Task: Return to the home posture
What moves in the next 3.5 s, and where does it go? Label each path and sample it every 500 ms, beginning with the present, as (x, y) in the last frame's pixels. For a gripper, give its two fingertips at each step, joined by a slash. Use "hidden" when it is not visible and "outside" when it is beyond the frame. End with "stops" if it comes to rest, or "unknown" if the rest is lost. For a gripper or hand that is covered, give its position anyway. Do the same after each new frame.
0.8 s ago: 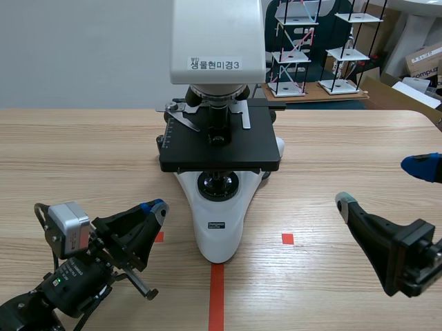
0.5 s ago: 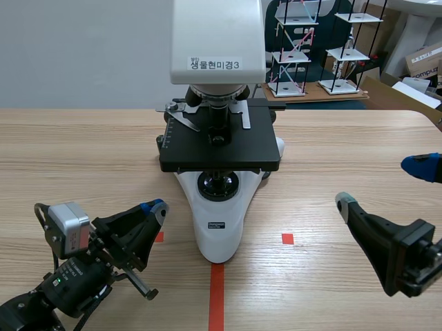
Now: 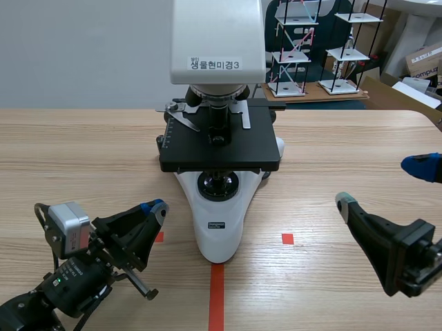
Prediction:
robot's left gripper: (160, 204)/(160, 204) (102, 223)/(102, 223) (79, 224)/(79, 224) (20, 185)/(74, 252) (20, 191)/(73, 259) stops

